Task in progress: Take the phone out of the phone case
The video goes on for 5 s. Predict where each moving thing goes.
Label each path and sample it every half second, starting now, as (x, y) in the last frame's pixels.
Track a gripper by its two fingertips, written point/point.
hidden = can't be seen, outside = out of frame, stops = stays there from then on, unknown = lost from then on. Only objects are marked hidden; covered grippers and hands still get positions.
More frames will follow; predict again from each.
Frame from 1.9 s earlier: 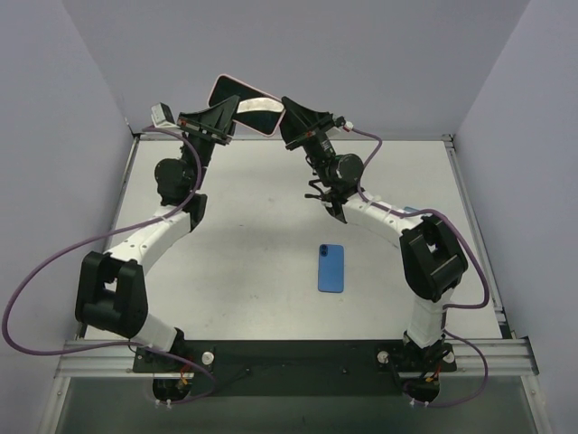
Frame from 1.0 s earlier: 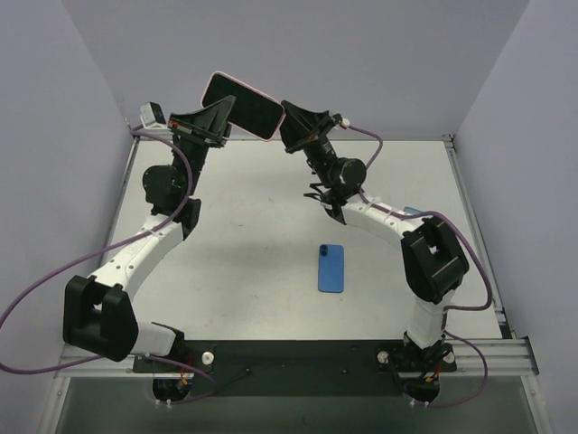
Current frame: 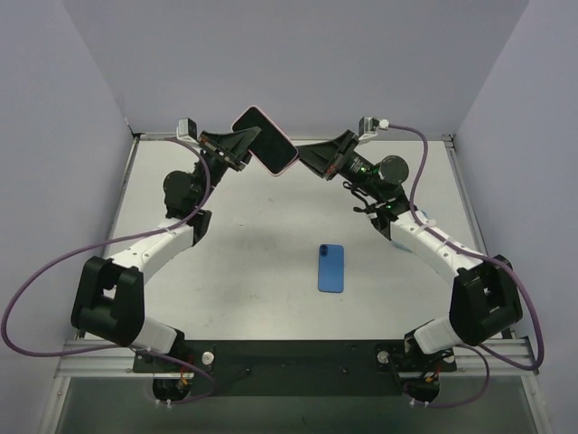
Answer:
purple phone: (265, 140) (270, 151) (274, 181) (288, 222) (285, 237) (283, 246) stops
pink phone case: (265, 140) (270, 152) (274, 182) (290, 222) (286, 237) (284, 246) stops
robot's left gripper: (263, 130)/(261, 128) (273, 138)/(272, 136) (277, 171)/(276, 167) (264, 219)/(277, 208) (255, 244)/(272, 235) (255, 266)/(272, 256) (259, 266)/(276, 256) (265, 257)/(281, 245) (271, 244)/(287, 235) stops
robot's right gripper: (291, 153)/(291, 153) (281, 174)/(281, 175) (284, 202)/(284, 202) (296, 232)/(297, 232) (290, 257)/(291, 256) (290, 261)/(292, 260) (288, 258)/(289, 258) stops

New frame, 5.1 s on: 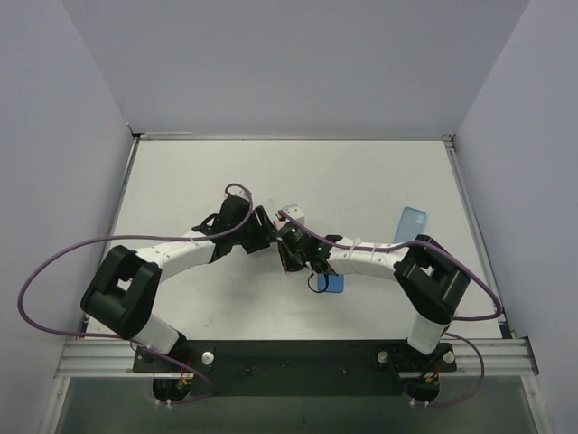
purple phone: (282, 248) (281, 248) (281, 248) (281, 248) (281, 248) (279, 248) (265, 258) (251, 247) (262, 249) (268, 257) (270, 259)
pink phone case: (283, 248) (282, 248) (282, 248) (282, 248) (282, 248) (281, 247) (287, 242) (306, 191) (316, 193) stops
robot's left gripper: (268, 244)/(282, 237) (266, 246)/(279, 238) (264, 245)/(277, 238) (266, 244)/(280, 239) (268, 243)/(280, 239) (274, 242)/(280, 240) (264, 251)/(268, 249) (249, 241)/(251, 241) (262, 245)/(263, 244) (268, 254)/(270, 253) (256, 255)/(278, 246)
robot's right gripper: (285, 258)/(286, 258) (285, 258)/(286, 258) (284, 258)/(285, 257) (284, 258)/(285, 257) (284, 258)/(285, 257) (284, 258)/(285, 257) (291, 257)/(292, 257) (307, 203)/(308, 204) (310, 195)/(324, 202) (344, 206)/(369, 217) (355, 230)/(383, 241)

